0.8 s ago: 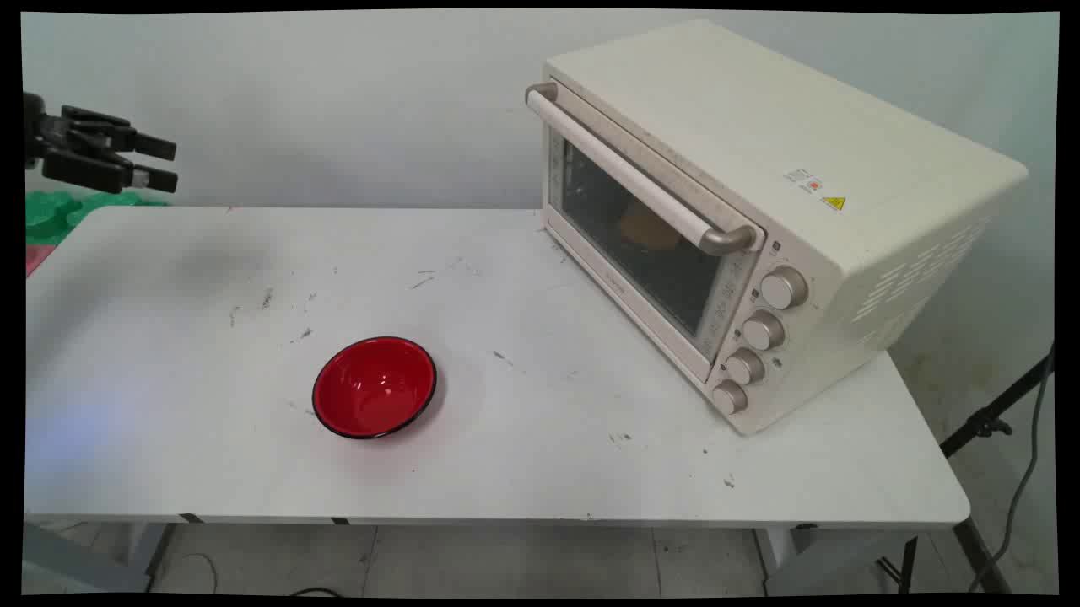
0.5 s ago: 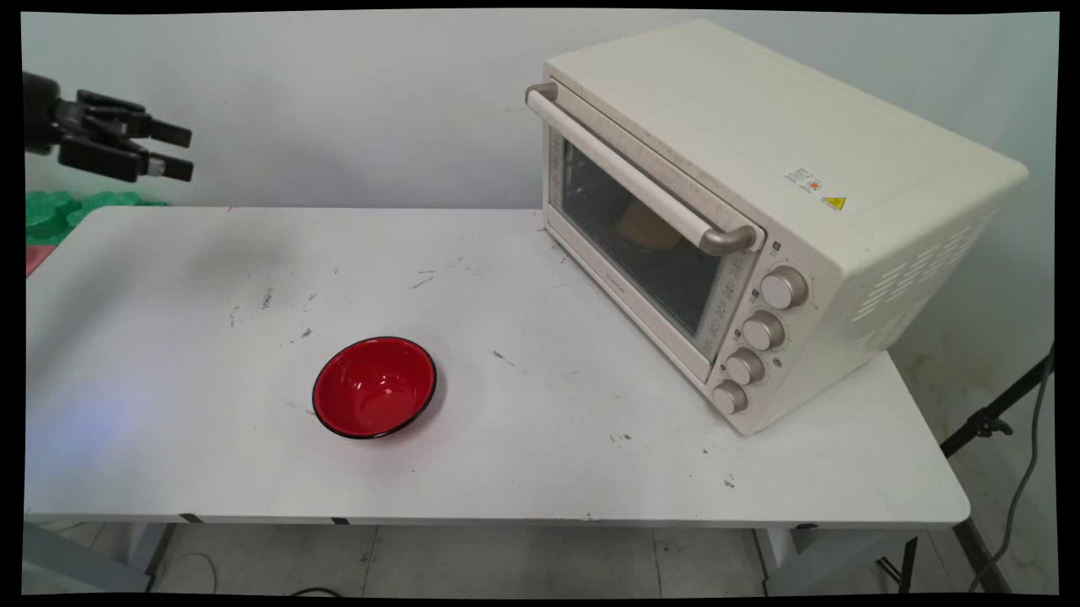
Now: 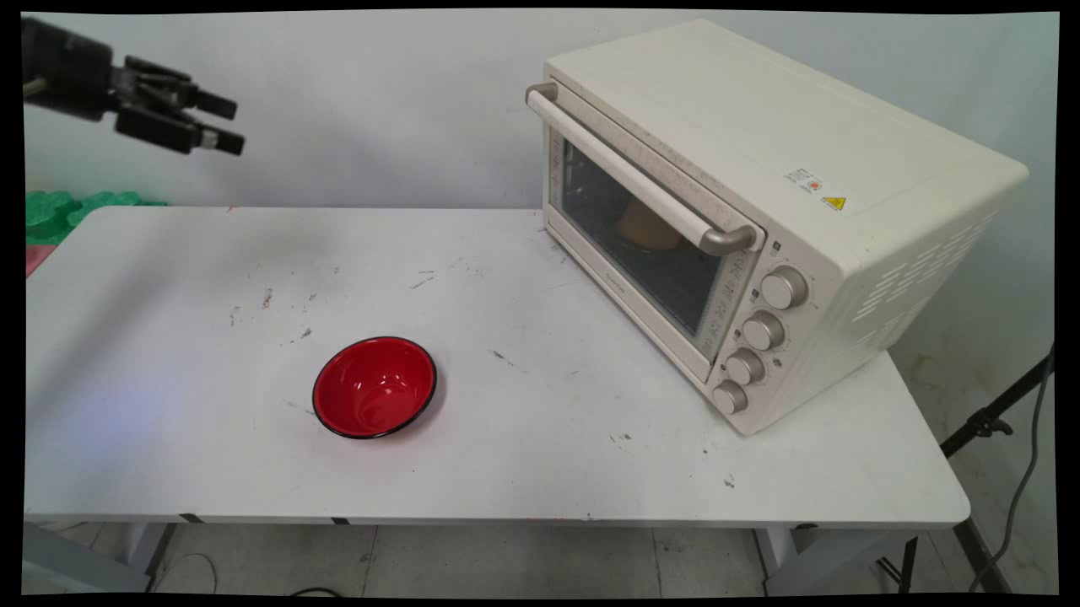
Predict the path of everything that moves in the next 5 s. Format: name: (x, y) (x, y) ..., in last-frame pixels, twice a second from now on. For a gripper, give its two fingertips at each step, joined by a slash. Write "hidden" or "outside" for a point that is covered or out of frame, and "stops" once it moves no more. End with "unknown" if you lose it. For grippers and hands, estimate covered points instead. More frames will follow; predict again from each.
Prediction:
toaster oven glass door with handle: (634, 223) (634, 223) (634, 223) (634, 223) (634, 223) (634, 223) (634, 223) (634, 223) (631, 225) (623, 231) (608, 241)
black robot gripper: (241, 145)/(235, 110) (327, 102)/(311, 67) (414, 94)/(392, 62) (502, 89)/(473, 59) (560, 95)/(531, 68) (594, 111)/(567, 82) (615, 127)/(589, 97) (625, 143)/(604, 122) (620, 158)/(605, 142) (602, 173)/(591, 160) (570, 192)/(560, 181)

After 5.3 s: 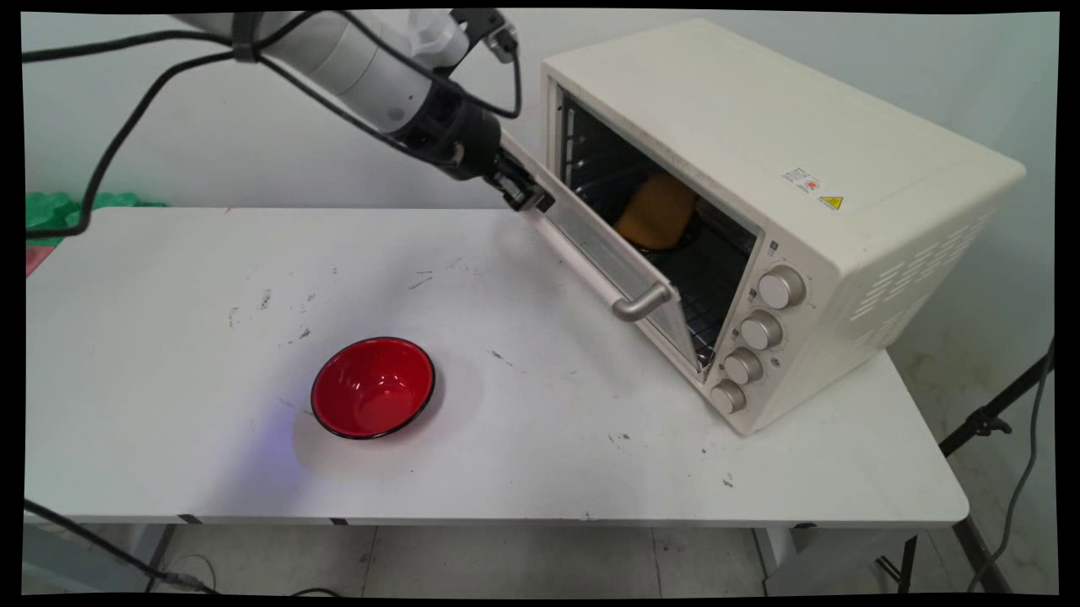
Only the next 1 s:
toaster oven glass door with handle: (597, 248) (585, 259) (575, 268)
black robot gripper: (548, 204)/(538, 194) (527, 218)/(517, 208) (506, 231)/(496, 221)

